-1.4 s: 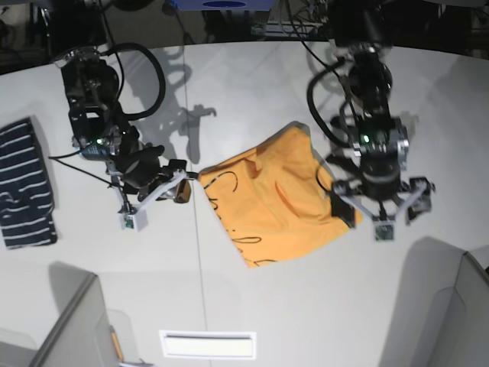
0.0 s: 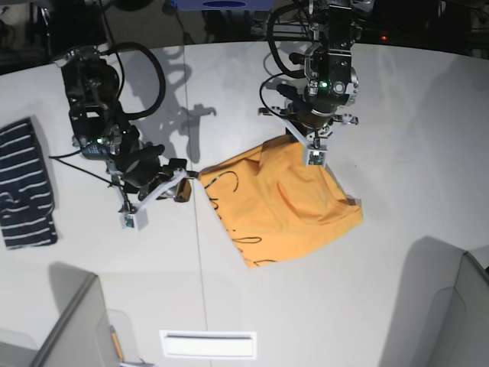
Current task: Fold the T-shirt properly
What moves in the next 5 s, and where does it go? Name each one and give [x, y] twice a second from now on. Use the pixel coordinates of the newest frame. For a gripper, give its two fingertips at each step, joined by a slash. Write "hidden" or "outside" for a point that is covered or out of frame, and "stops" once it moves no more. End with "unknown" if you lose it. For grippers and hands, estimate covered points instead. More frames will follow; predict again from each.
orange T-shirt with black lettering: [277, 200] [284, 195] [291, 190] [293, 187] [294, 184] [294, 184] [294, 184] [293, 183] [286, 177] [270, 165] [255, 152]
robot's left gripper: [295, 136]/[289, 135] [298, 133]/[296, 133] [307, 125]/[305, 125] [326, 109]/[324, 108] [354, 100]/[311, 95] [378, 128]/[348, 136] [362, 158]/[344, 174] [331, 171]/[313, 189] [315, 171]/[312, 173] [300, 170]/[296, 168] [277, 172]/[275, 168]
robot's right gripper: [184, 203]/[167, 200] [233, 206]/[215, 206] [236, 189]/[236, 189] [228, 190]/[228, 190] [228, 191]/[228, 191] [214, 196]/[214, 196] [212, 192]/[212, 192] [212, 192]/[212, 192] [167, 190]/[167, 190] [98, 153]/[98, 153] [83, 124]/[83, 124]

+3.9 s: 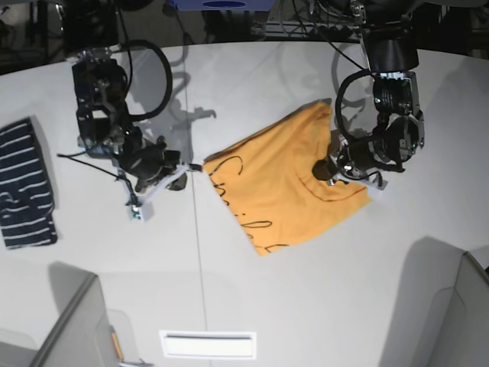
orange T-shirt with black lettering: [289, 180] [274, 167] [258, 155] [246, 138] [234, 148] stops
robot's left gripper: [318, 170]/[315, 172] [304, 169]/[300, 168] [286, 174]/[284, 171] [264, 168]/[265, 163] [235, 174]/[236, 169] [234, 177]/[235, 173] [213, 251]/[219, 201] [289, 181]/[289, 181] [276, 60]/[276, 60] outside outside
robot's right gripper: [181, 190]/[181, 190] [106, 163]/[106, 163] [85, 132]/[84, 132] [82, 122]/[82, 122] [81, 125]/[81, 125] [82, 125]/[82, 125] [94, 124]/[94, 124] [94, 106]/[94, 106] [96, 63]/[96, 63] outside outside

